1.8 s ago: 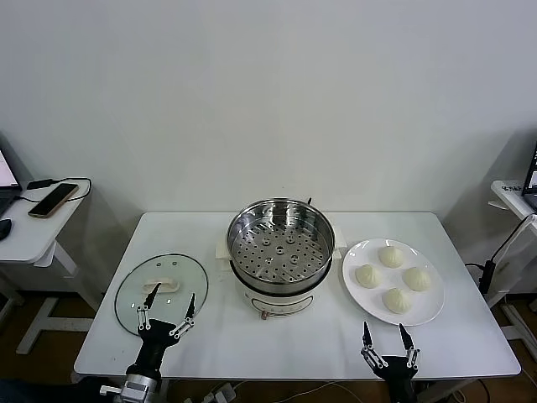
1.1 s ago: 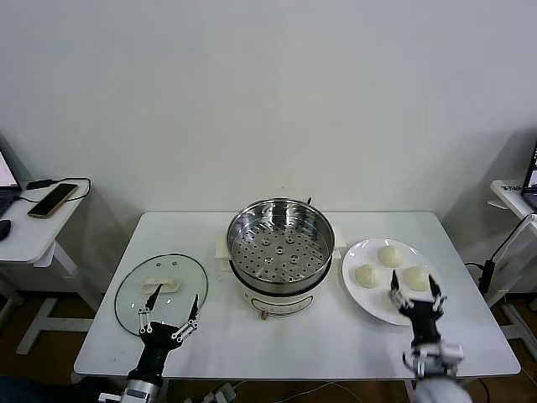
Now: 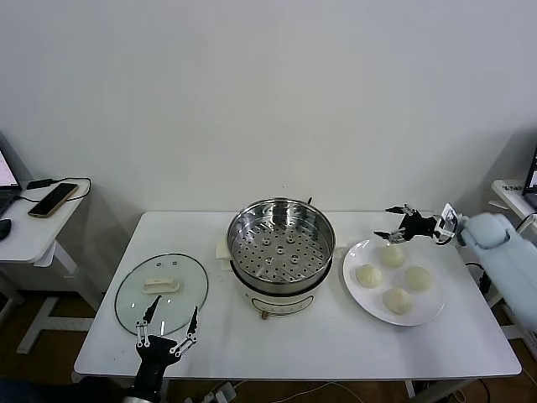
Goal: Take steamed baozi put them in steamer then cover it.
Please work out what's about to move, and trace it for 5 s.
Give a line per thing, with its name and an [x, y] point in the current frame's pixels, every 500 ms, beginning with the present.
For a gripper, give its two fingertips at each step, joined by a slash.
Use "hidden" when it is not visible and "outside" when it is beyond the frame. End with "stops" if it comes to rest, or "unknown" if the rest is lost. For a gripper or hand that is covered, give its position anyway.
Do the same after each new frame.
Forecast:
white baozi: [391, 256] [391, 256] [391, 256] [391, 255] [381, 237] [345, 210] [299, 211] [279, 222] [274, 226] stops
robot's left gripper: [159, 296]/[197, 307] [159, 298]/[197, 309] [158, 297]/[197, 307] [158, 295]/[197, 305] [160, 291]/[199, 301] [162, 289]/[201, 299] [158, 287]/[198, 298] [156, 285]/[196, 295] [156, 284]/[196, 294] [157, 282]/[197, 291] [160, 279]/[200, 289]
robot's right gripper: [391, 221]/[385, 246] [401, 237]/[405, 263] [396, 243]/[402, 267] [393, 246]/[398, 265] [382, 220]/[390, 239] [321, 193]/[339, 208] [283, 212]/[305, 218] [268, 221]/[290, 226] [265, 221]/[294, 227] [295, 200]/[323, 214] [363, 213]/[379, 239]

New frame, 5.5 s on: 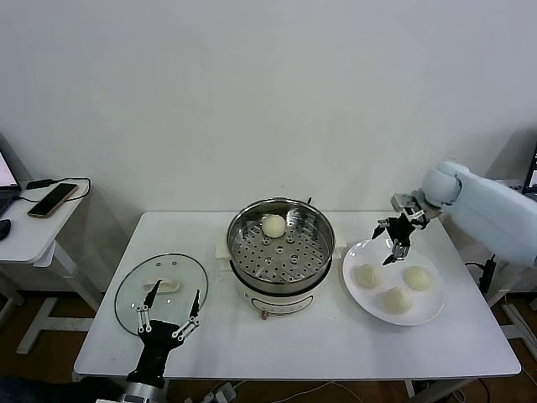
white baozi: [368, 275] [367, 275] [367, 266] [369, 249] [352, 238] [304, 235] [264, 234] [260, 240] [255, 246] [253, 250] [253, 250]
robot's left gripper: [158, 280]/[198, 290] [158, 281]/[197, 291] [156, 281]/[196, 290] [157, 277]/[197, 287] [161, 273]/[201, 283] stops
robot's right gripper: [376, 244]/[386, 271] [370, 260]/[379, 285] [367, 264]/[373, 285] [373, 247]/[380, 266] [346, 209]/[357, 229] [284, 213]/[294, 233] [256, 229]/[265, 248] [250, 239]/[259, 259] [262, 228]/[275, 253] [341, 213]/[356, 239] [390, 248]/[407, 275]

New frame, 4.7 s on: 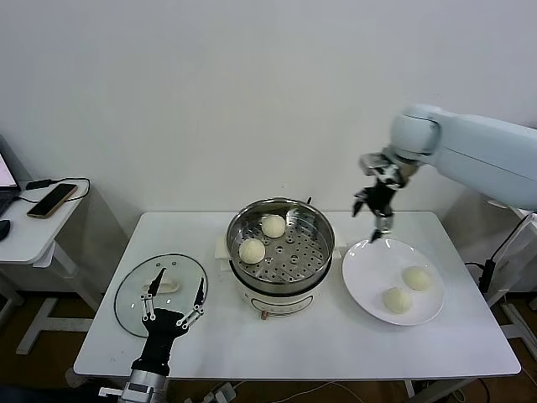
white baozi: [397, 300] [397, 300] [397, 300] [397, 300] [393, 285] [382, 248] [338, 229] [302, 242] [290, 256] [288, 261] [285, 267]
robot's left gripper: [162, 268]/[202, 278] [159, 271]/[200, 280] [159, 273]/[199, 282] [158, 272]/[198, 281] [156, 271]/[196, 279] [159, 268]/[199, 277] [157, 268]/[198, 277] stops
robot's right gripper: [372, 223]/[388, 250] [394, 260]/[409, 287] [394, 280]/[410, 307] [395, 285]/[409, 311] [396, 283]/[408, 305] [378, 235]/[396, 254] [319, 214]/[345, 225] [283, 245]/[310, 246] [277, 269]/[302, 264] [271, 269]/[304, 262] [317, 212]/[348, 229]

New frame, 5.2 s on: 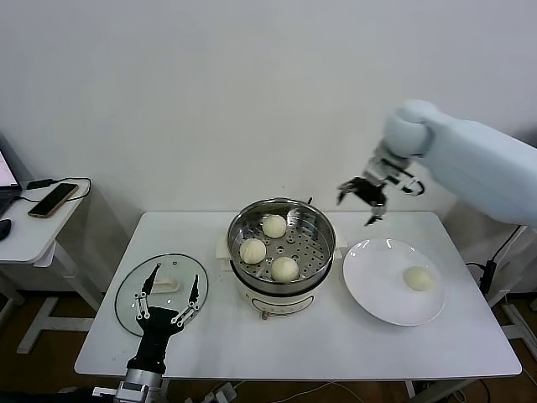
white baozi: [417, 278] [417, 278] [417, 278] [417, 278] [414, 258] [392, 242] [342, 231] [311, 227] [309, 234] [307, 240] [305, 243]
robot's left gripper: [156, 266]/[197, 275] [156, 267]/[196, 275] [153, 269]/[194, 277] [153, 269]/[194, 277] [154, 267]/[195, 275] [157, 266]/[198, 274] [155, 265]/[197, 274] [154, 265]/[195, 273] [152, 264]/[194, 272] [152, 264]/[193, 272] [149, 258]/[191, 267]
robot's right gripper: [357, 204]/[380, 228] [411, 235]/[423, 262] [419, 258]/[428, 285] [417, 266]/[425, 290] [420, 260]/[428, 279] [382, 213]/[392, 233] [325, 208]/[335, 228] [303, 225]/[314, 243] [303, 231]/[314, 250] [299, 225]/[313, 250] [278, 160]/[277, 192]

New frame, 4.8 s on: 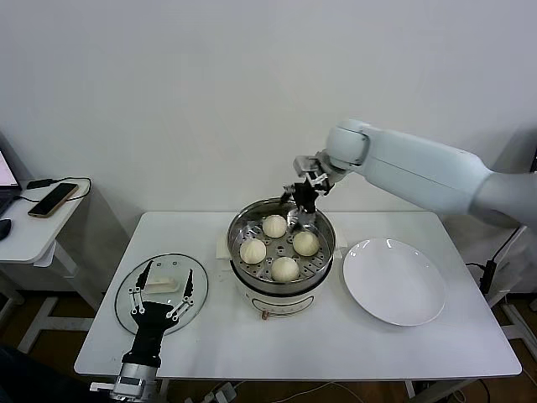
glass lid with white handle: [161, 295] [161, 295] [161, 295] [161, 295] [161, 295] [161, 295] [161, 295] [161, 295] [151, 287] [144, 260] [187, 234]
robot's left gripper: [150, 261]/[191, 269] [147, 252]/[188, 262] [144, 251]/[177, 265] [149, 267]/[163, 285] [155, 271]/[162, 289] [157, 266]/[163, 283] [159, 259]/[164, 276] [161, 262]/[164, 270] [154, 259]/[155, 262] [134, 230]/[136, 233] [174, 195]/[177, 198]
robot's right gripper: [281, 198]/[290, 227] [313, 114]/[291, 143] [409, 140]/[372, 149] [456, 194]/[417, 193] [467, 224]/[428, 219] [465, 233]/[426, 228] [464, 240]/[426, 235] [459, 244]/[421, 239] [445, 252]/[410, 248] [435, 262]/[401, 259] [425, 275]/[392, 272]

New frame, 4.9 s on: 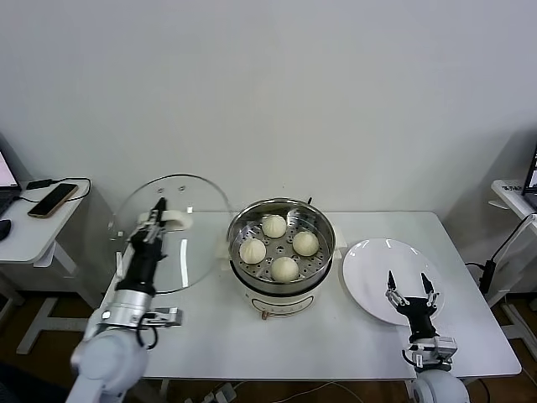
glass lid with white handle: [171, 233] [252, 236] [270, 234] [281, 234] [282, 238] stops
robot's left gripper: [158, 198]/[160, 201] [242, 197]/[244, 200] [275, 195]/[275, 198] [286, 198]/[286, 202] [286, 201]/[286, 205] [284, 204]/[284, 207] [283, 206]/[283, 209] [281, 200]/[281, 215] [280, 202]/[282, 227] [237, 199]/[254, 226] [179, 222]/[213, 237]

